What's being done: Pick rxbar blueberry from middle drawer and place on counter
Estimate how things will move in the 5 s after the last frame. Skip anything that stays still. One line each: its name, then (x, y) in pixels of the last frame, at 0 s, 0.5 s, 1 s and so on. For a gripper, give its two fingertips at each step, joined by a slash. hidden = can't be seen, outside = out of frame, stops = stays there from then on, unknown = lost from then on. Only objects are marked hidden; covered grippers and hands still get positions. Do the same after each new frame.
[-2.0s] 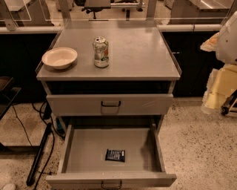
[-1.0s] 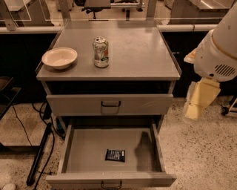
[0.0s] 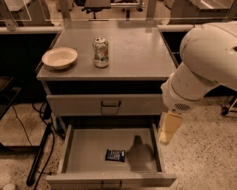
robot gripper with yellow fingers: (163, 143)/(162, 87) (151, 147)/(153, 94) (142, 150)/(145, 102) (138, 149)/(140, 104) (137, 151)/(138, 106) (135, 153)/(136, 110) (134, 155)/(134, 115) (130, 157)/(131, 118) (127, 159)/(128, 121) (125, 161)/(125, 124) (123, 162)/(124, 126)

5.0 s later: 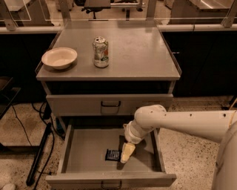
robot gripper with yellow fingers: (123, 162)/(124, 126) (120, 165)/(122, 130) (119, 165)/(121, 131) (117, 166)/(119, 133) (117, 168)/(119, 135) (116, 170)/(119, 137) (116, 169)/(118, 140) (116, 162)/(116, 147) (116, 155)/(116, 153) stops

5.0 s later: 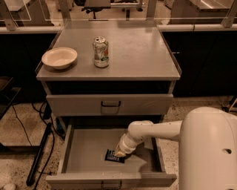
dark blue rxbar snack bar: (115, 156) (115, 156) (115, 156) (115, 156) (115, 156) (115, 156) (115, 154) (115, 151) (116, 151) (116, 153) (116, 150)
robot gripper with yellow fingers: (116, 155)/(116, 153) (116, 159)/(116, 149) (117, 171)/(119, 139) (118, 171)/(119, 139) (117, 169)/(119, 141) (116, 166)/(118, 142) (115, 160)/(116, 144) (115, 157)/(117, 143) (115, 156)/(118, 144) (116, 157)/(119, 146) (116, 154)/(118, 144)

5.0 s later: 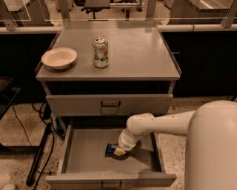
dark blue rxbar snack bar: (116, 150) (116, 146) (118, 145) (126, 143) (127, 141) (128, 138) (130, 135) (130, 134) (133, 127) (136, 118) (137, 112)
robot gripper with yellow fingers: (116, 154)/(118, 144) (116, 151)/(119, 141) (118, 150)/(121, 139) (126, 149)/(128, 136) (127, 148)/(130, 135) (128, 145)/(131, 132) (130, 142)/(133, 129) (130, 141)/(133, 127) (133, 134)/(136, 120) (135, 125)/(139, 111) (136, 119)/(140, 105)

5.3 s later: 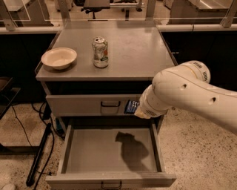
dark blue rxbar snack bar: (137, 108) (138, 99) (138, 98) (143, 81) (144, 75) (147, 66) (152, 56) (152, 53) (147, 56) (143, 59) (141, 63)
robot gripper with yellow fingers: (136, 115)/(140, 101) (137, 106)/(141, 93) (137, 105)/(141, 91) (142, 88)/(146, 74) (143, 83)/(147, 68) (146, 74)/(150, 59) (150, 63)/(155, 49) (150, 60)/(155, 46) (147, 62)/(151, 48) (143, 64)/(146, 51) (141, 67)/(144, 55)

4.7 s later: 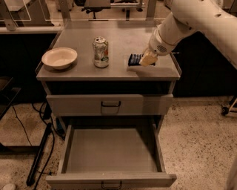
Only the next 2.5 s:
dark blue rxbar snack bar: (142, 60) (140, 64) (140, 66) (139, 67) stops
robot gripper with yellow fingers: (142, 65)/(145, 52) (140, 69)/(144, 56) (140, 71)/(143, 58) (140, 73)/(143, 60) stops

